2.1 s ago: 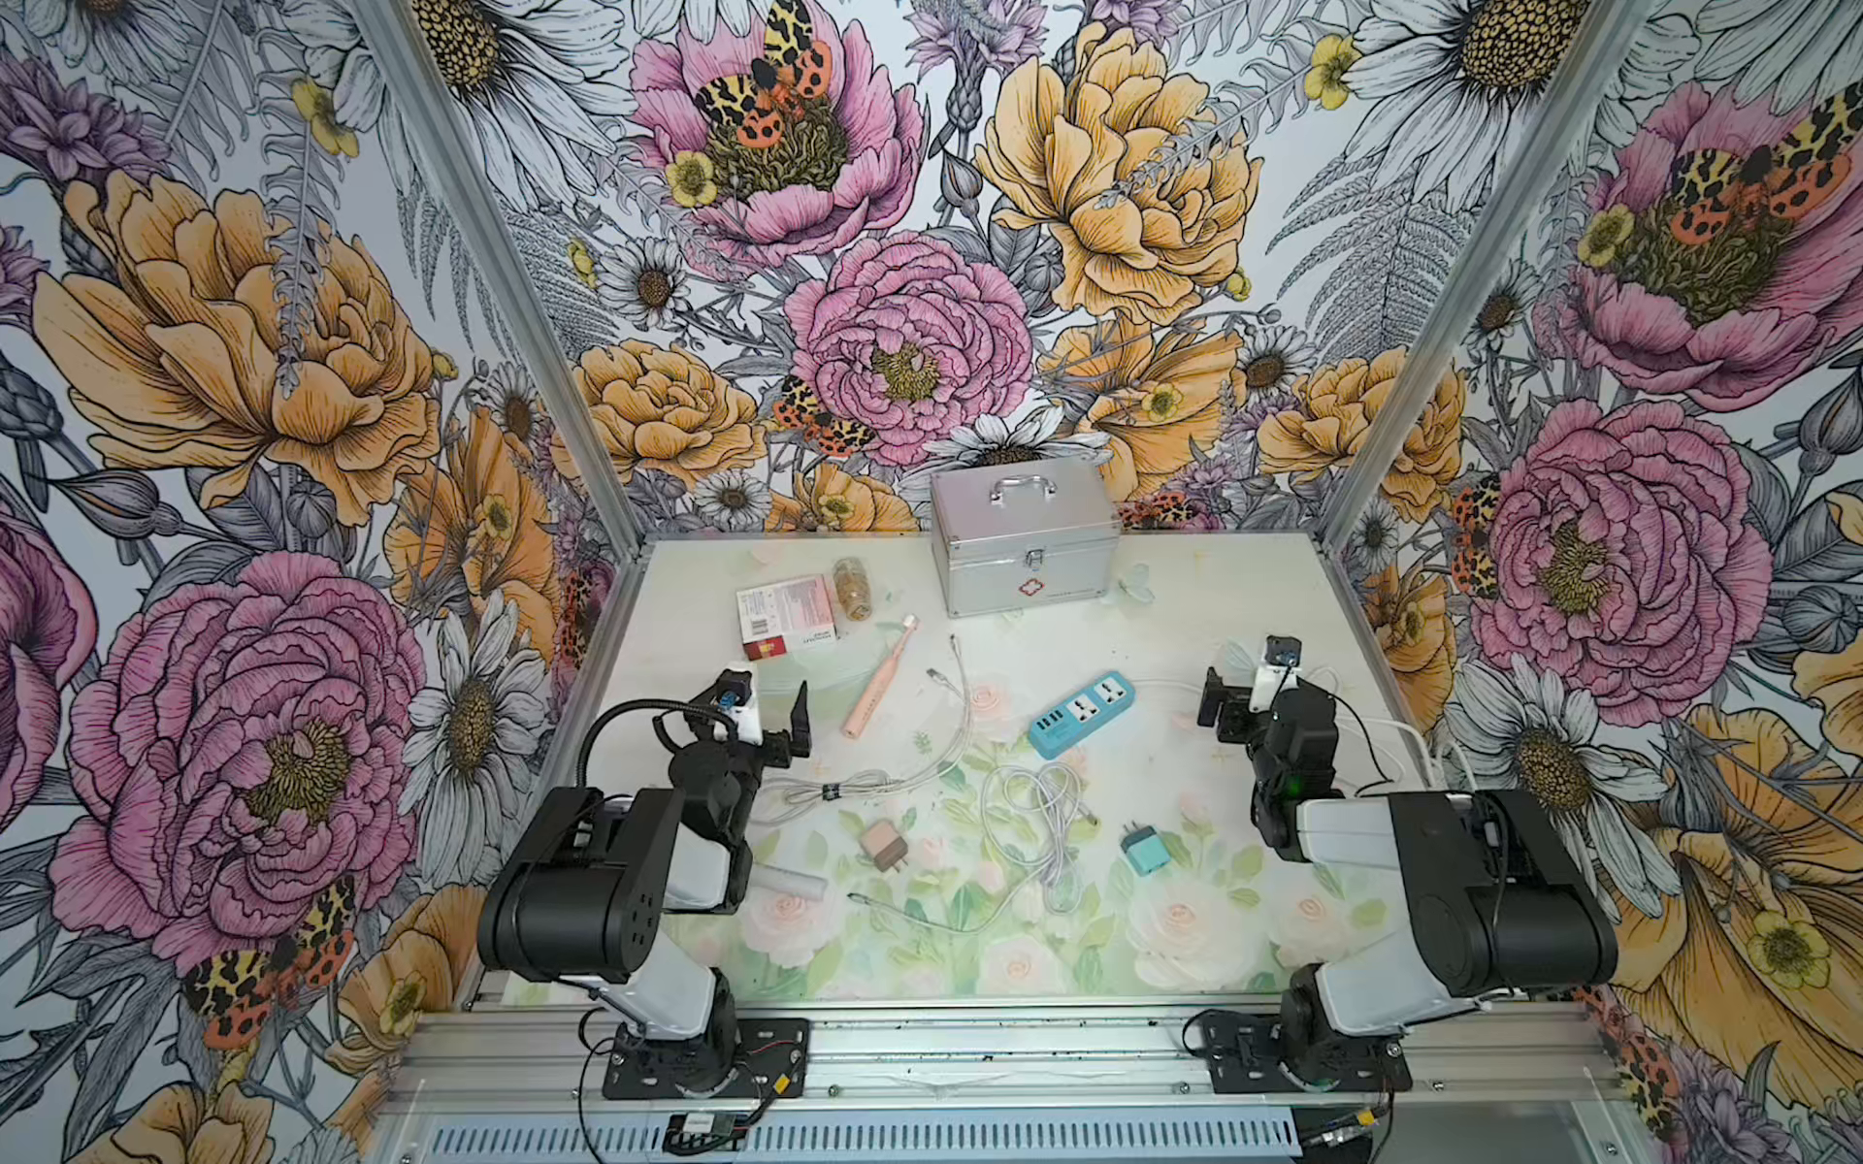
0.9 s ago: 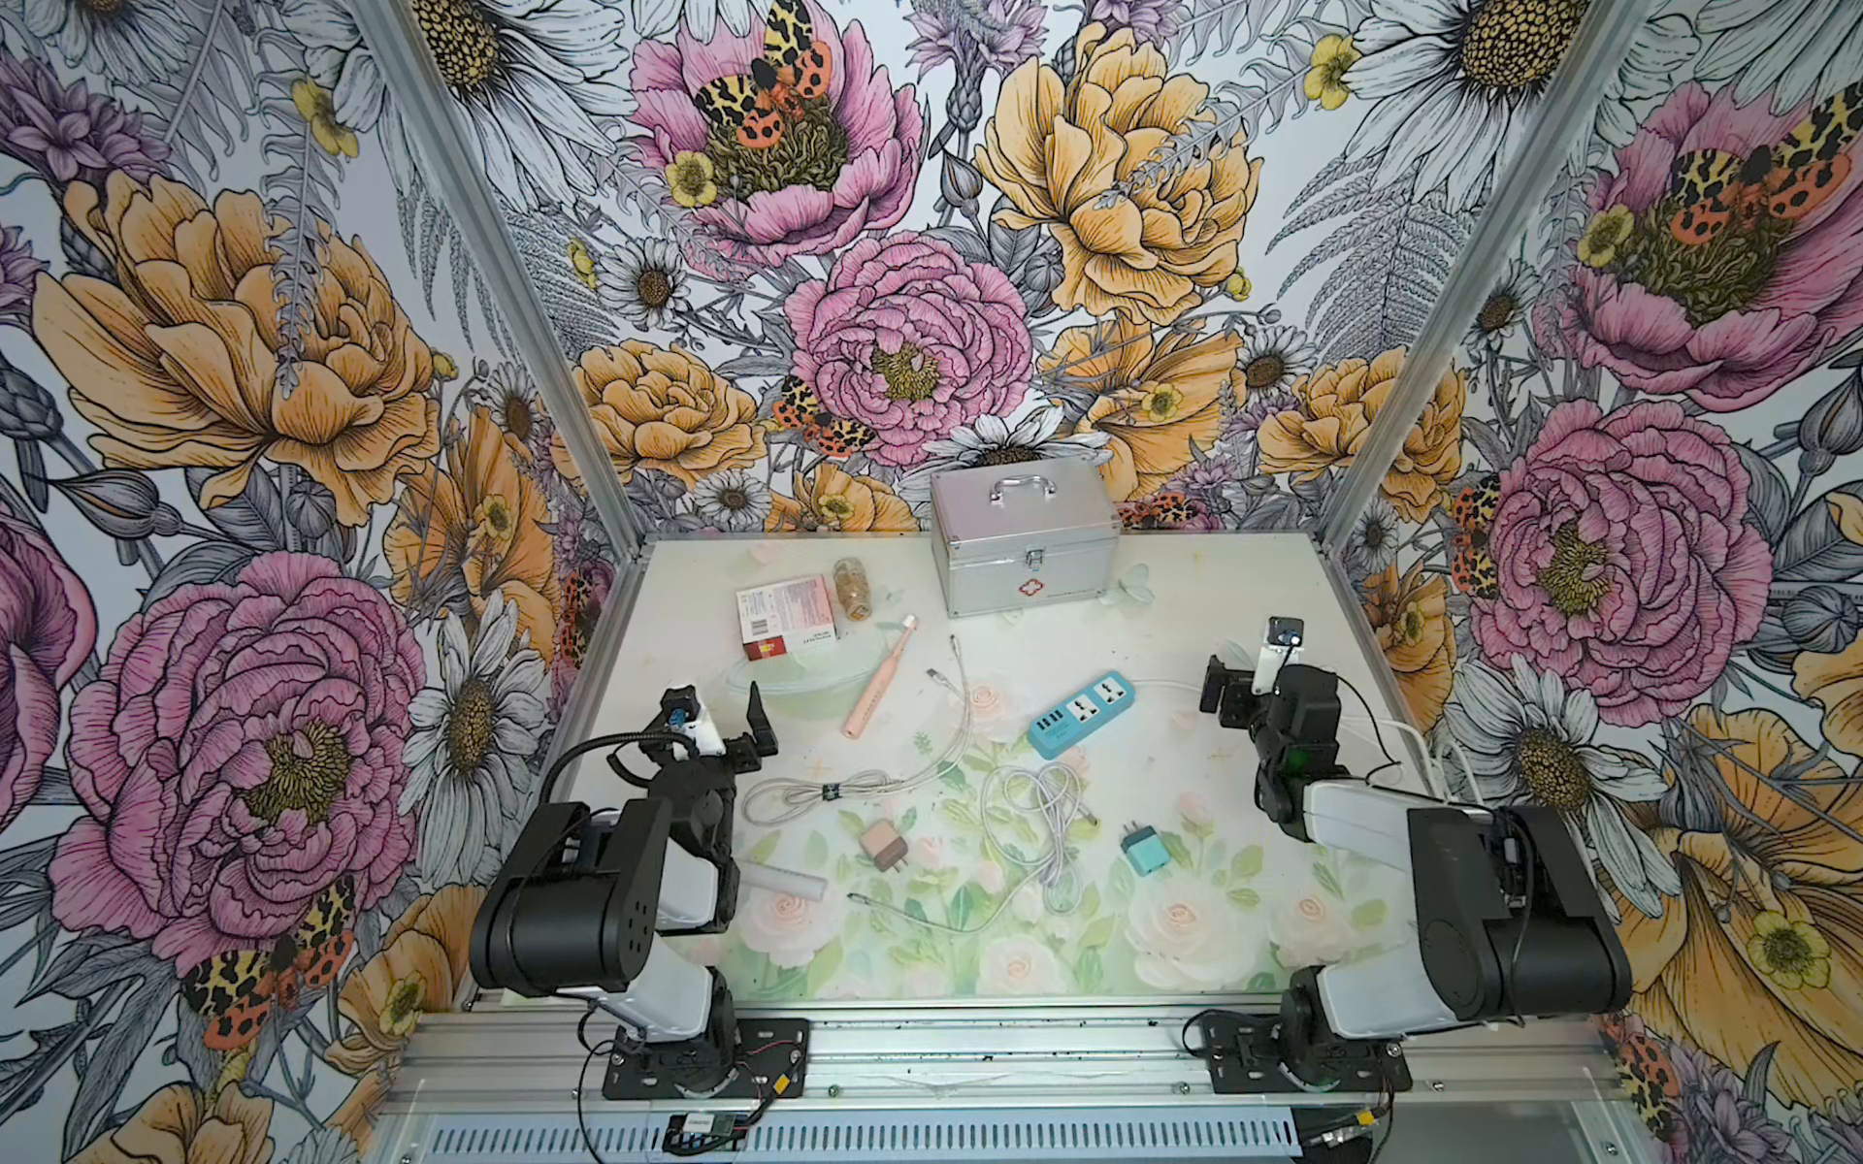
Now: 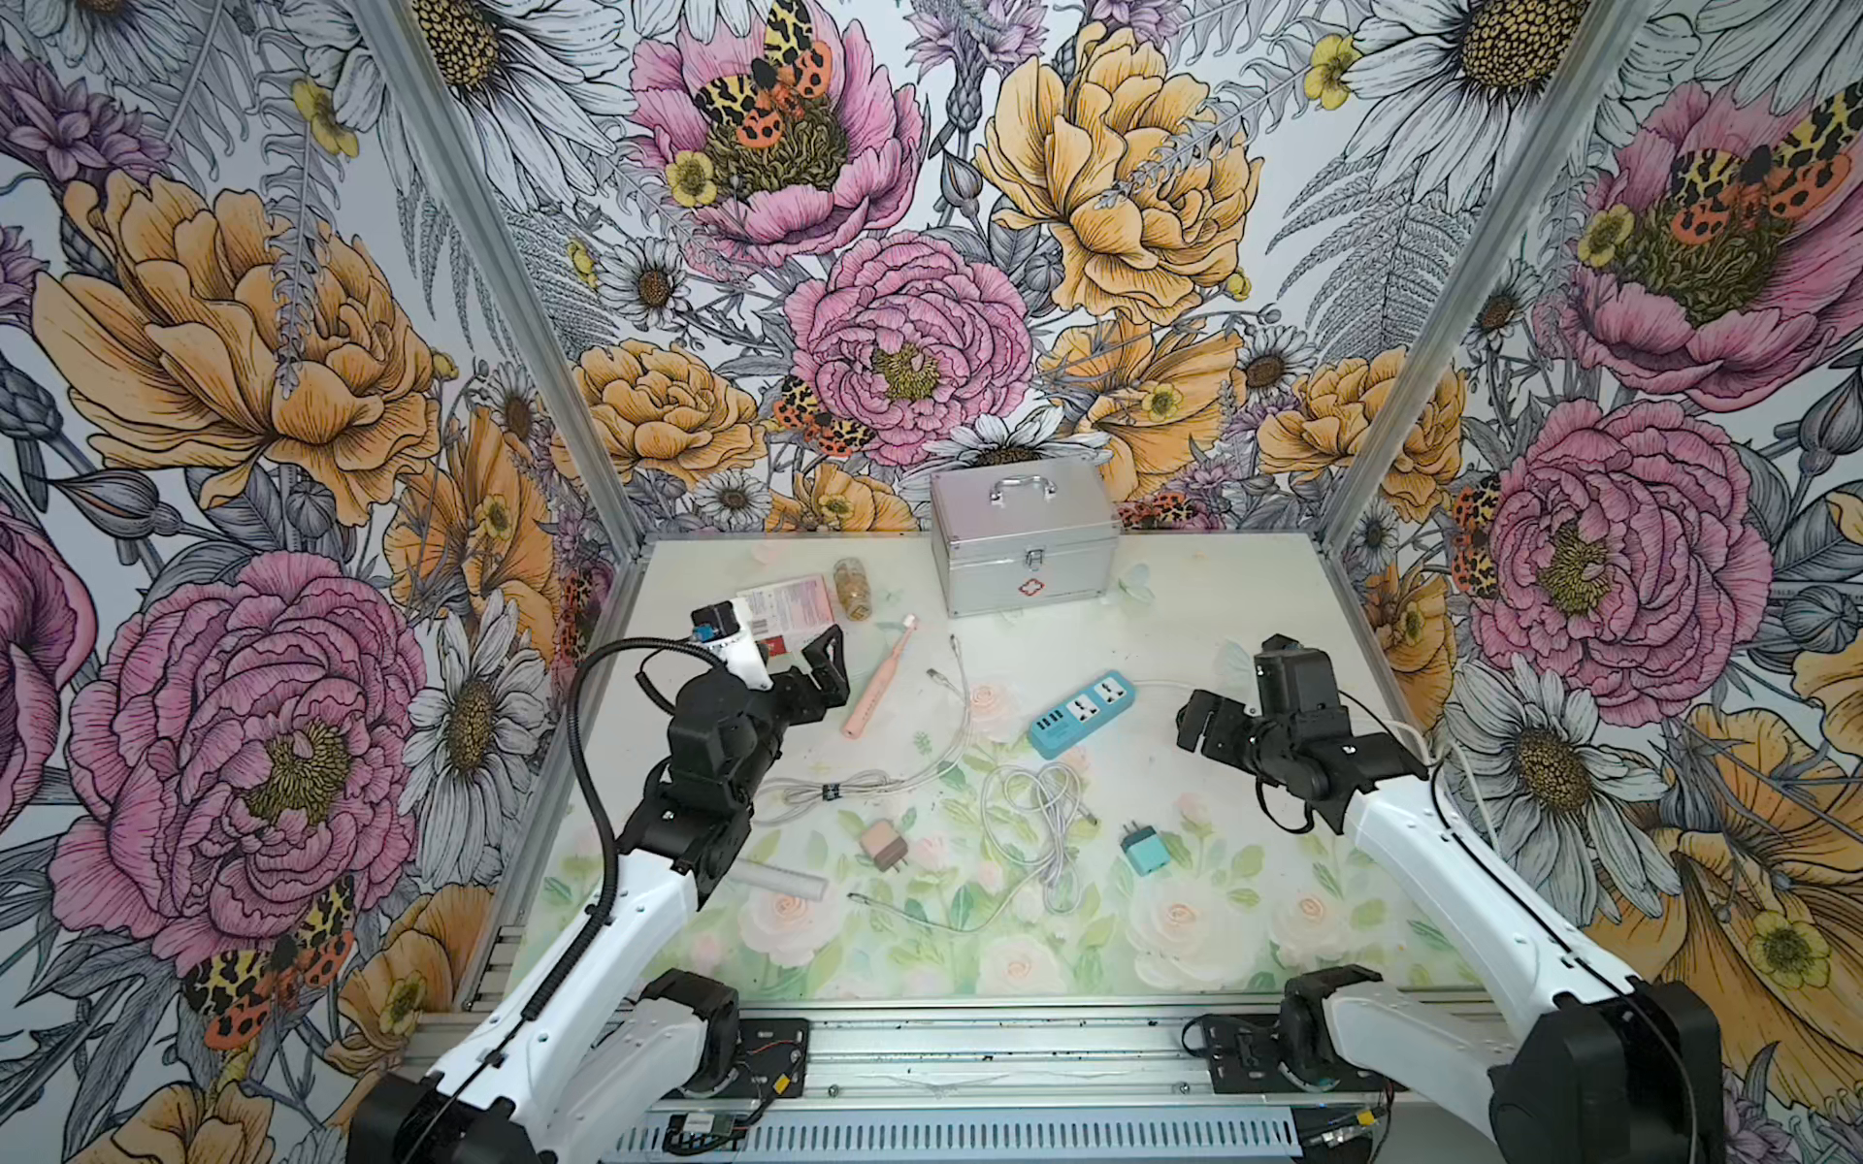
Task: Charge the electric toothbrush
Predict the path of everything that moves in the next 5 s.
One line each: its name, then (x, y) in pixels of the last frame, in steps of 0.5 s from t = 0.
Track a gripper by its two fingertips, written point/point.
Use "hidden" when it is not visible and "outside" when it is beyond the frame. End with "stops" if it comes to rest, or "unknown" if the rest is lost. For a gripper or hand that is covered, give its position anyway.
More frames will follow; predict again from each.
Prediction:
teal charger plug: (1144, 850) hidden hidden hidden (1125, 767) (1119, 749) (1121, 745) (1092, 643) (1108, 622) (1121, 605) (1134, 605)
left gripper: (838, 626)/(806, 646) (981, 730)/(969, 701) (996, 736)/(981, 707) (1007, 739)/(990, 713) (1087, 738)/(1073, 714) (1116, 744)/(1105, 725) (1118, 742)/(1109, 725) (1089, 646)/(1083, 631) (1103, 625)/(1097, 610) (1115, 608)/(1109, 593) (1102, 609)/(1094, 595)
right gripper: (1179, 722)/(1199, 693) (1112, 873)/(1112, 824) (1121, 870)/(1121, 821) (1127, 856)/(1124, 812) (1110, 782)/(1135, 760) (1100, 763)/(1129, 744) (1100, 760)/(1129, 742) (1112, 698)/(1159, 684) (1117, 653)/(1146, 637) (1121, 616)/(1135, 598) (1138, 613)/(1149, 596)

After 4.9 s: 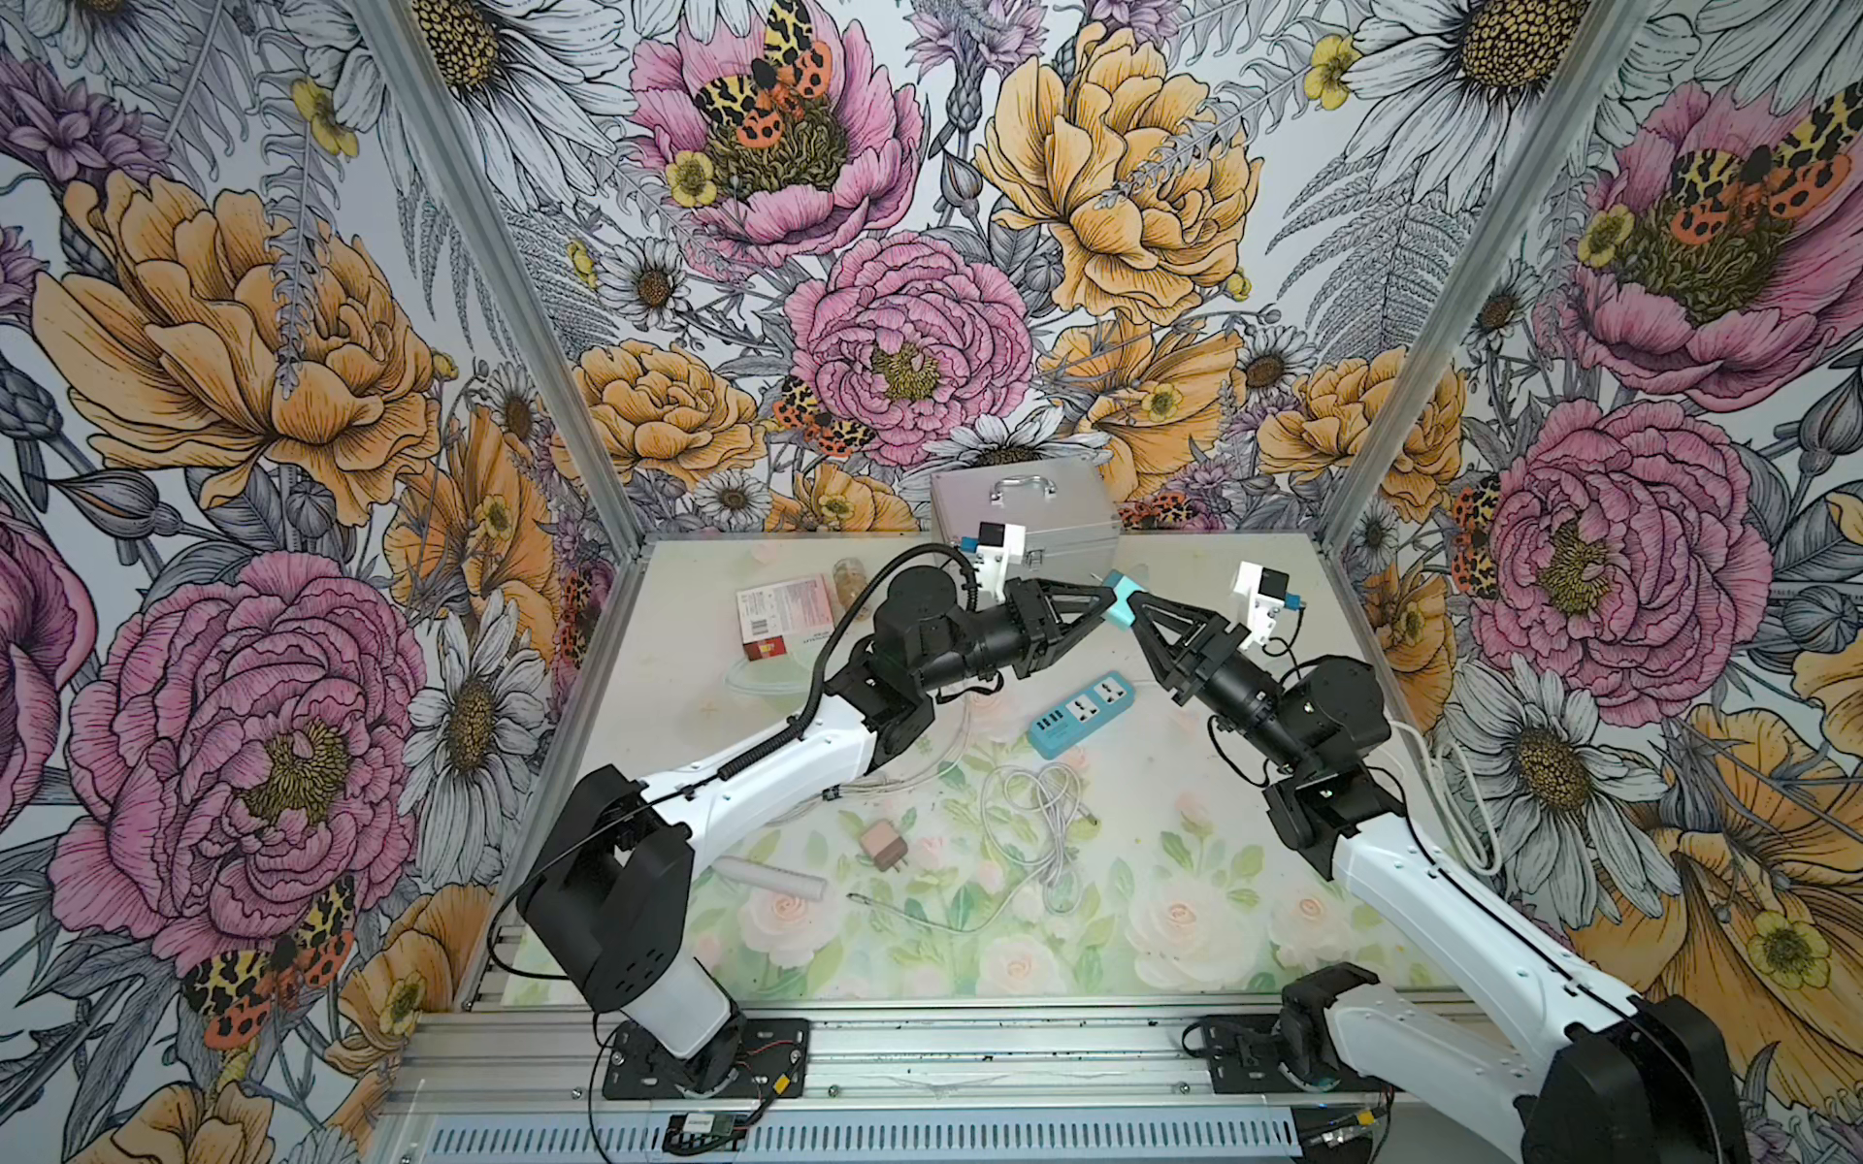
teal charger plug: (1121, 602) (1185, 614) (1194, 679) (1202, 719) (1200, 708) (1177, 707) (1169, 727) stops
blue power strip: (1080, 713) (1080, 713) (1080, 713) (1080, 713) (1104, 736) (1143, 768) stops
white coiled cable: (1028, 841) (1028, 841) (1028, 841) (1028, 841) (1040, 853) (1054, 876) stops
left gripper: (1115, 605)/(1109, 591) (1051, 626)/(1033, 611) (1067, 675)/(1054, 657) (1080, 713)/(1071, 693) (1102, 751)/(1093, 727) (1110, 768)/(1102, 746) (1067, 744)/(1058, 727) (1059, 742)/(1051, 727) stops
right gripper: (1124, 611)/(1135, 594) (1196, 620)/(1205, 605) (1198, 679)/(1212, 663) (1202, 716)/(1220, 698) (1196, 700)/(1217, 712) (1167, 697)/(1195, 712) (1155, 715)/(1187, 729) stops

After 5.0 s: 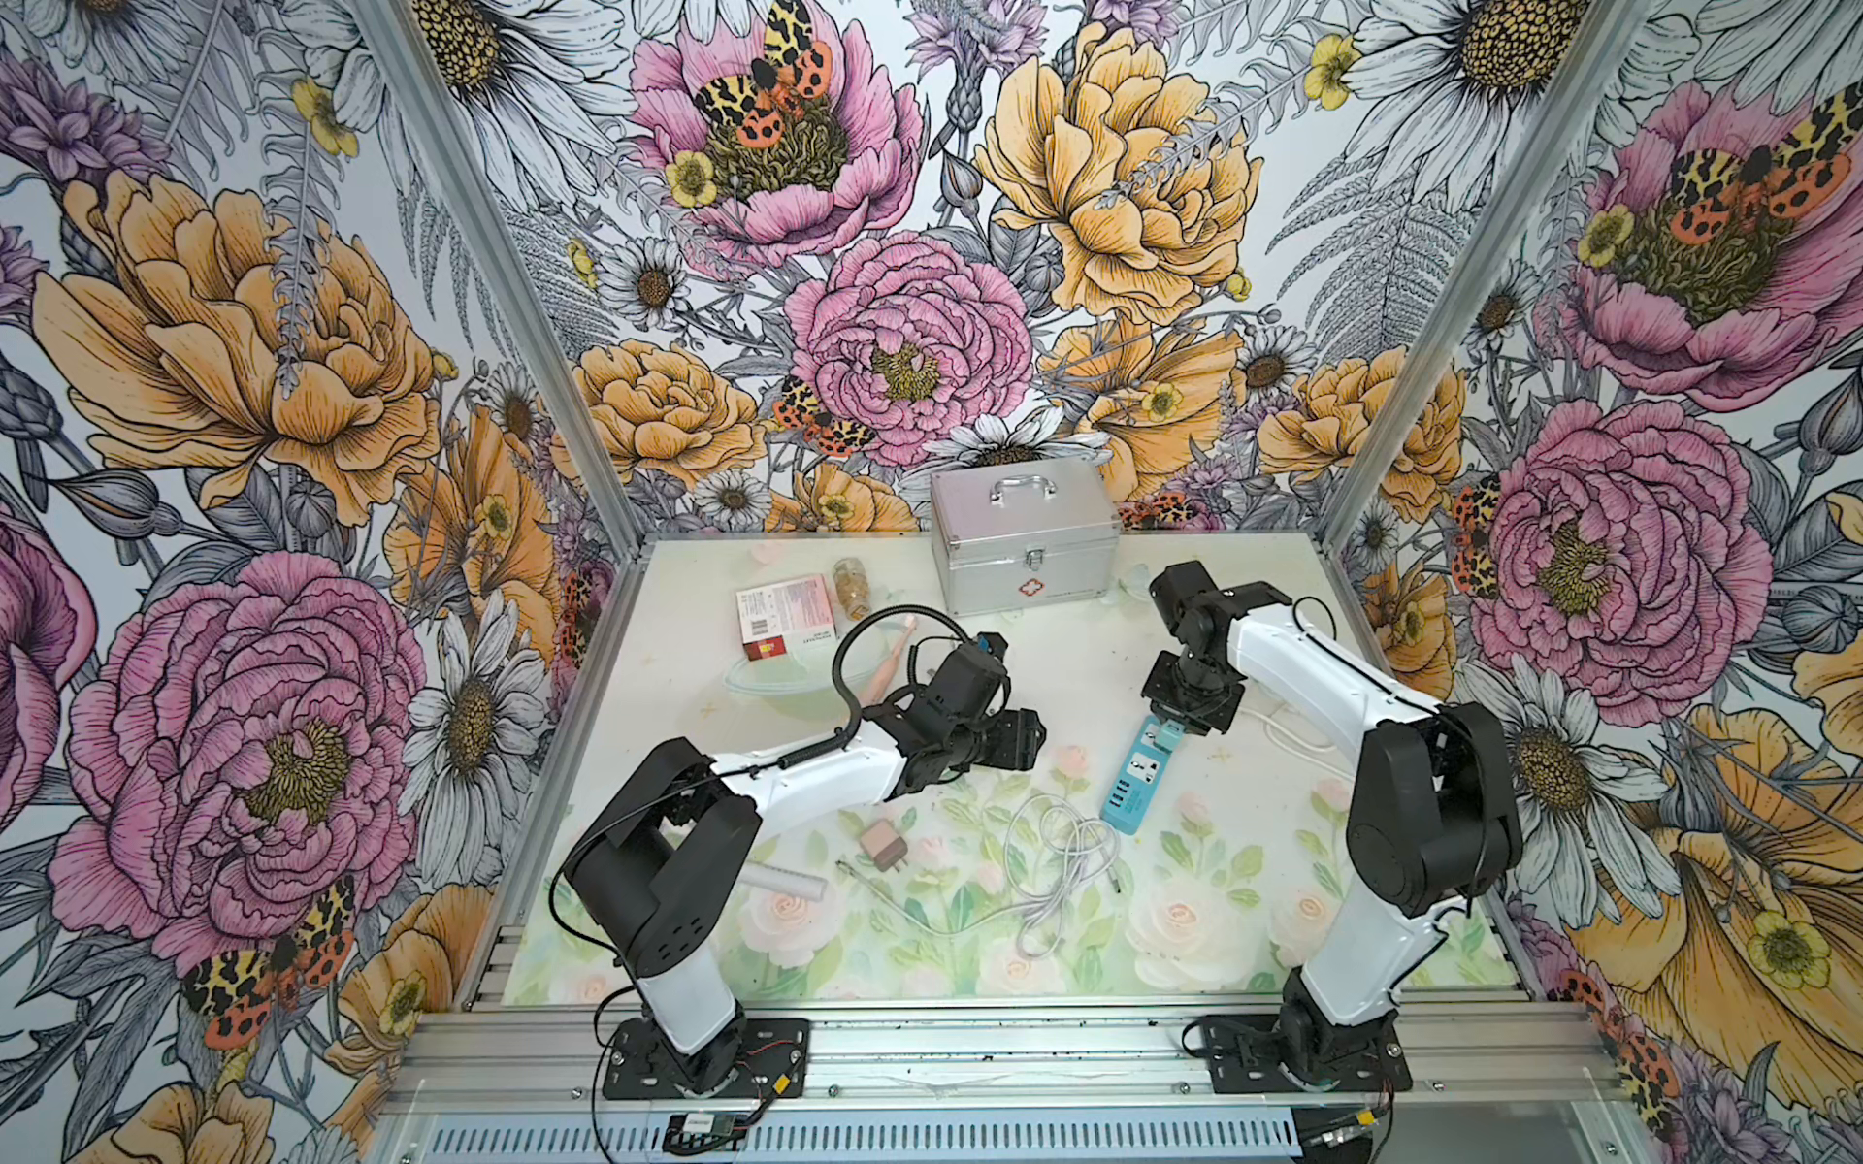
left gripper: (1045, 742)/(1039, 727) (1039, 748)/(1030, 733) (1033, 748)/(1028, 733) (1033, 745)/(1028, 730) (1022, 736)/(1019, 719) (1002, 737)/(1000, 716) (980, 739)/(982, 712) (974, 730)/(983, 698) (967, 741)/(979, 712) (960, 752)/(974, 725) (947, 733)/(956, 716)
right gripper: (1150, 713)/(1182, 727) (1153, 713)/(1185, 727) (1147, 713)/(1179, 727) (1153, 719)/(1185, 733) (1121, 707)/(1156, 719) (1118, 702)/(1155, 716) (1119, 689)/(1150, 693) (1123, 671)/(1141, 636) (1120, 667)/(1138, 632) (1116, 662)/(1136, 627) (1103, 656)/(1124, 623)

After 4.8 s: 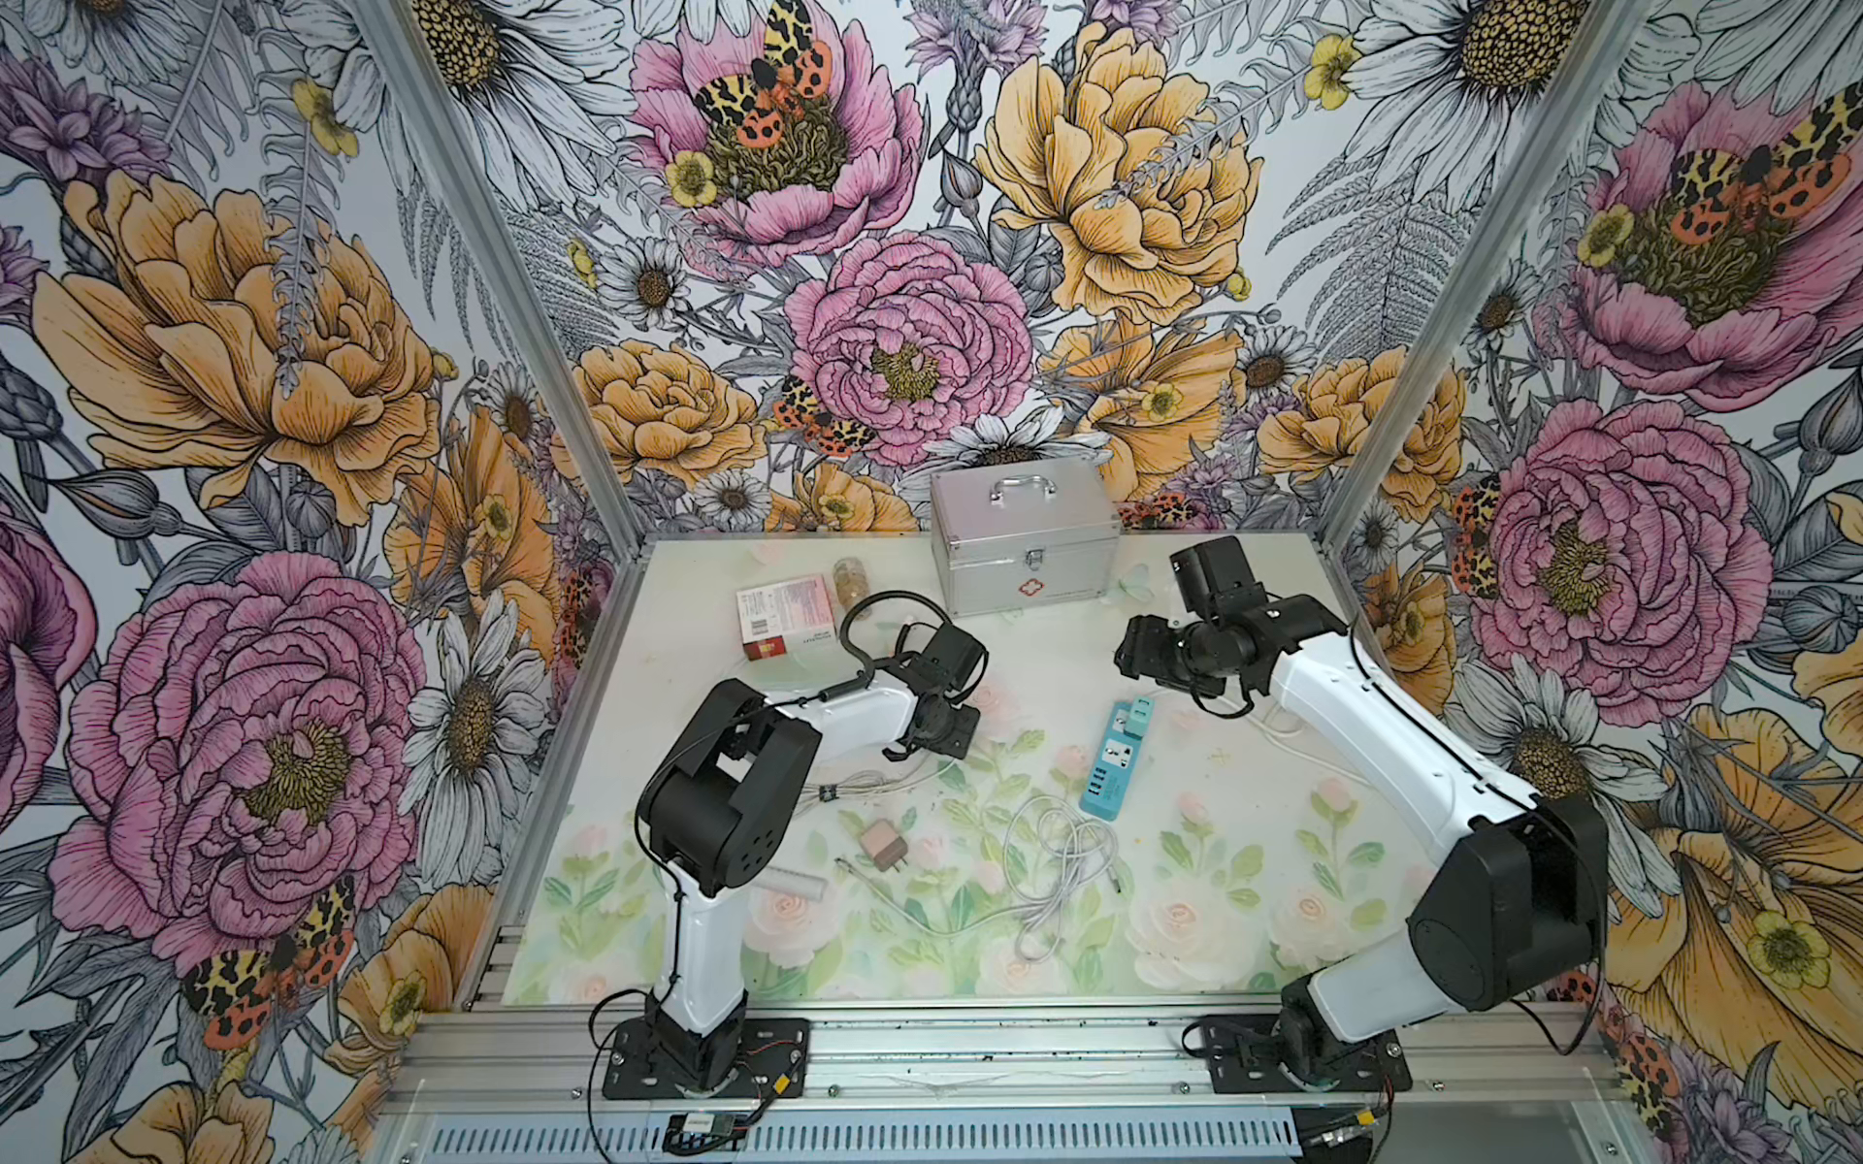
white cable with black tie: (870, 765) (856, 748) (889, 720) (905, 710) (905, 716) (912, 728) (956, 726) (990, 721) (1008, 717) (1027, 716) (1050, 716)
left gripper: (958, 757)/(969, 736) (934, 707)/(940, 693) (948, 679)/(954, 667) (956, 666)/(962, 655) (955, 661)/(961, 650) (936, 656)/(946, 623) (939, 648)/(936, 603) (921, 671)/(909, 636) (911, 647)/(897, 629) (937, 630)/(919, 622) (965, 635)/(941, 631)
right gripper: (1115, 661)/(1135, 626) (1089, 652)/(1112, 620) (1041, 654)/(1068, 624) (997, 673)/(1031, 675) (968, 695)/(1003, 723) (988, 700)/(1001, 715) (1025, 627)/(1034, 638) (1026, 597)/(1034, 608) (1032, 606)/(1041, 616) stops

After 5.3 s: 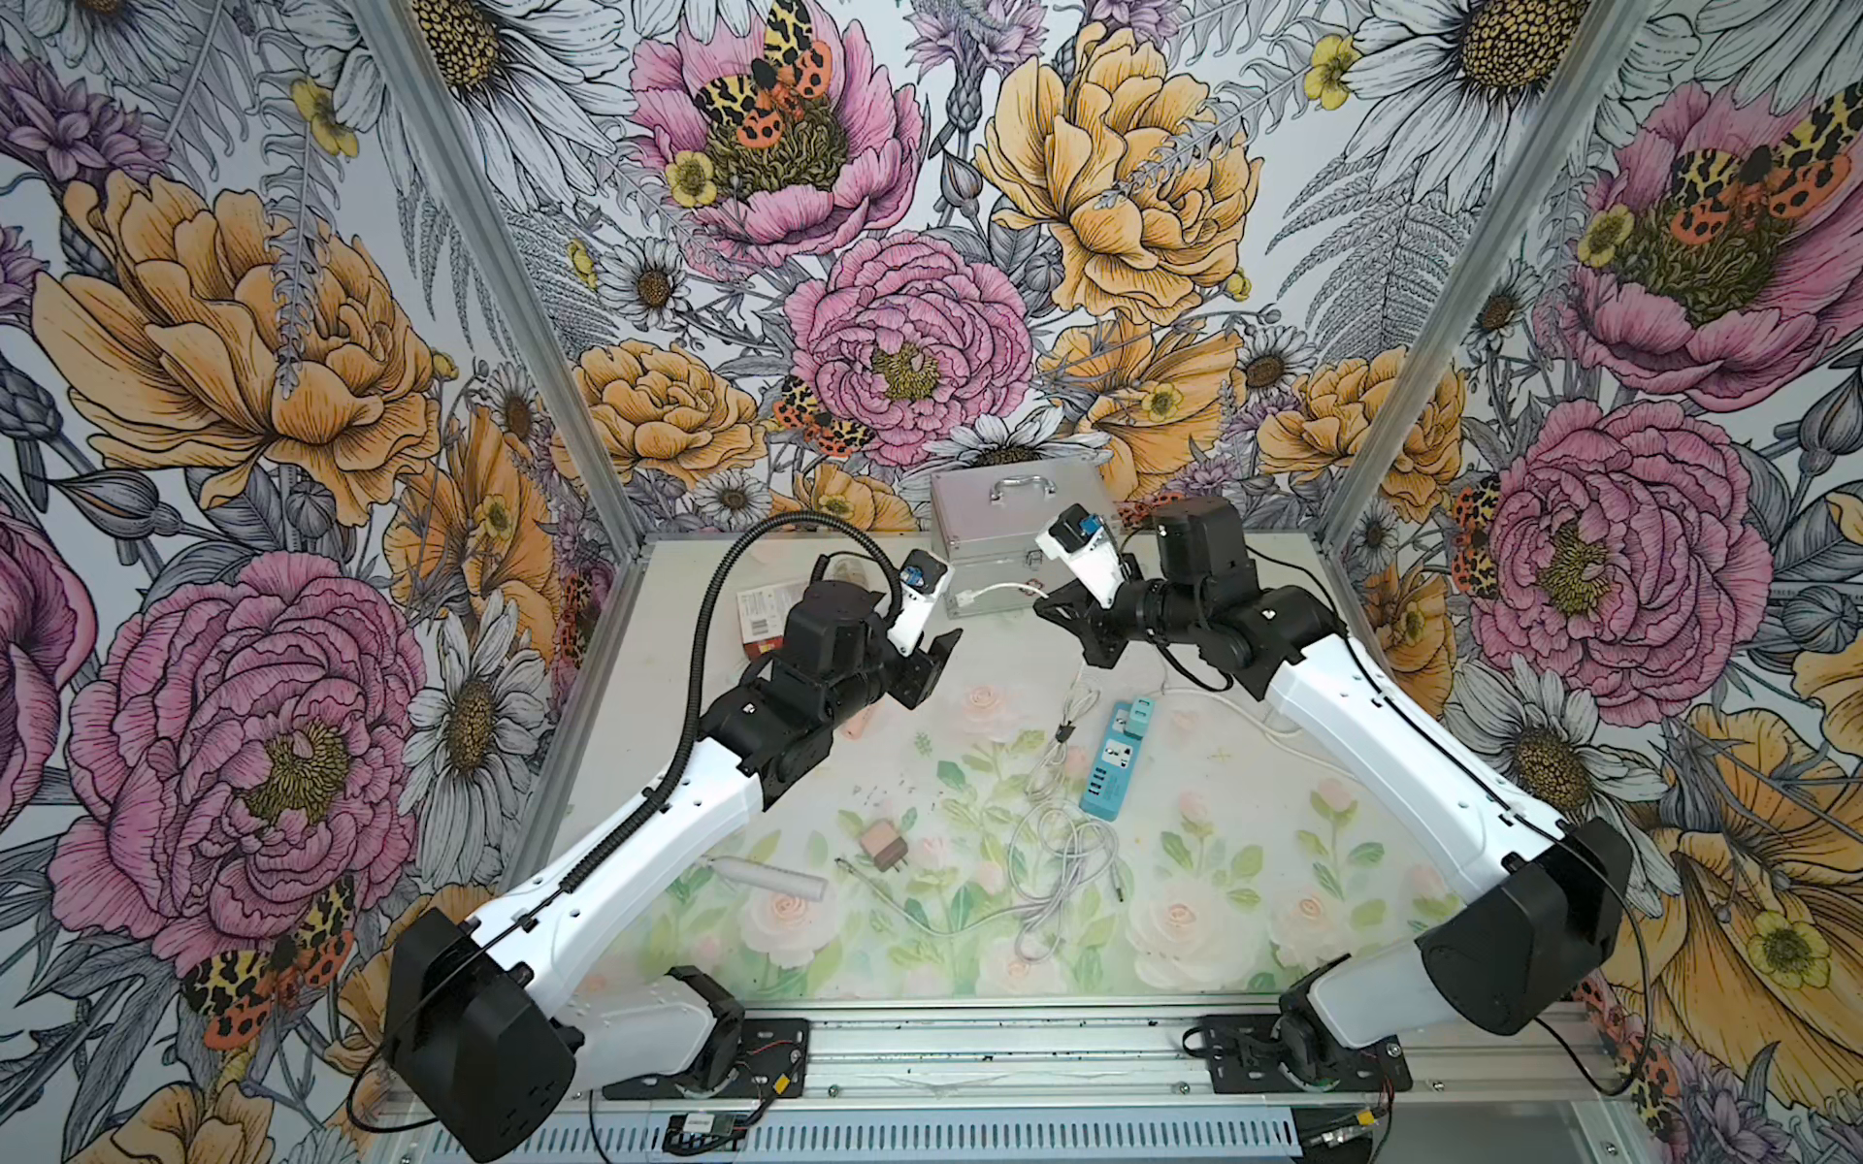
white cable with black tie: (1065, 716) (1119, 707) (1173, 698) (1196, 765) (1167, 792) (1193, 786) (1155, 795) (1132, 803) (1159, 800) (1161, 800) (1191, 764)
left gripper: (961, 631)/(937, 626) (972, 623)/(949, 614) (984, 614)/(961, 602) (1042, 643)/(1019, 623) (1106, 663)/(1089, 643) (1097, 672)/(1083, 649) (1092, 676)/(1075, 652) (1086, 678)/(1068, 661) (1103, 698)/(1092, 678) (1106, 698)/(1095, 681) (1082, 694)/(1056, 674)
right gripper: (1033, 602)/(1042, 611) (1095, 585)/(1102, 594) (1156, 567)/(1161, 576) (1220, 634)/(1225, 643) (1167, 663)/(1173, 672) (1159, 672)/(1164, 681) (1135, 663)/(1142, 672) (1092, 663)/(1100, 672) (1095, 663)/(1106, 675) (1095, 669)/(1103, 678) (1175, 628)/(1181, 639)

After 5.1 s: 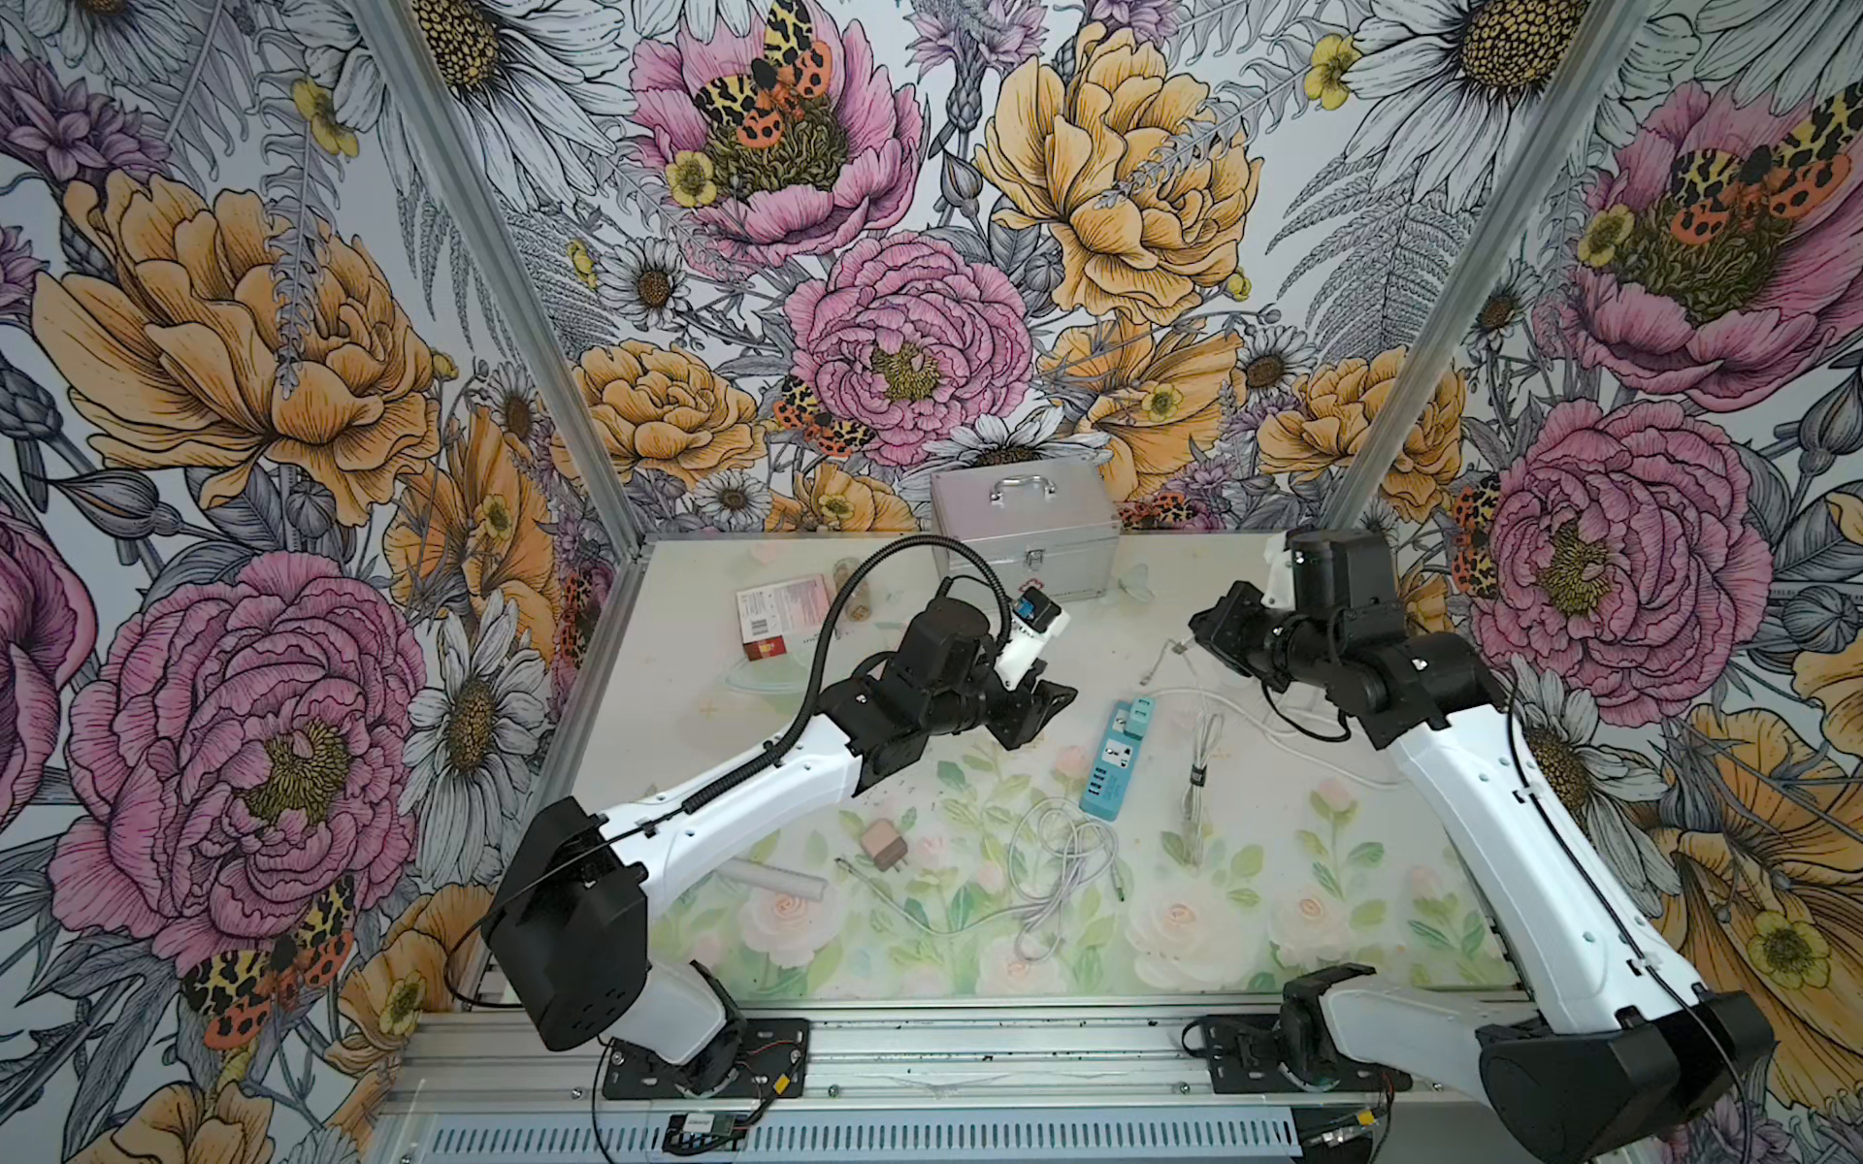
white cable with black tie: (1196, 757) (1333, 733) (1245, 800) stops
left gripper: (1077, 693)/(1048, 672) (1059, 678)/(1030, 663) (1059, 700)/(1032, 684) (1049, 728)/(1022, 712) (1027, 730)/(998, 716) stops
right gripper: (1191, 620)/(1196, 631) (1211, 623)/(1220, 631) (1133, 678)/(1142, 686) (1114, 702)/(1123, 707) (1116, 719)/(1125, 722) (1113, 728)/(1122, 731) stops

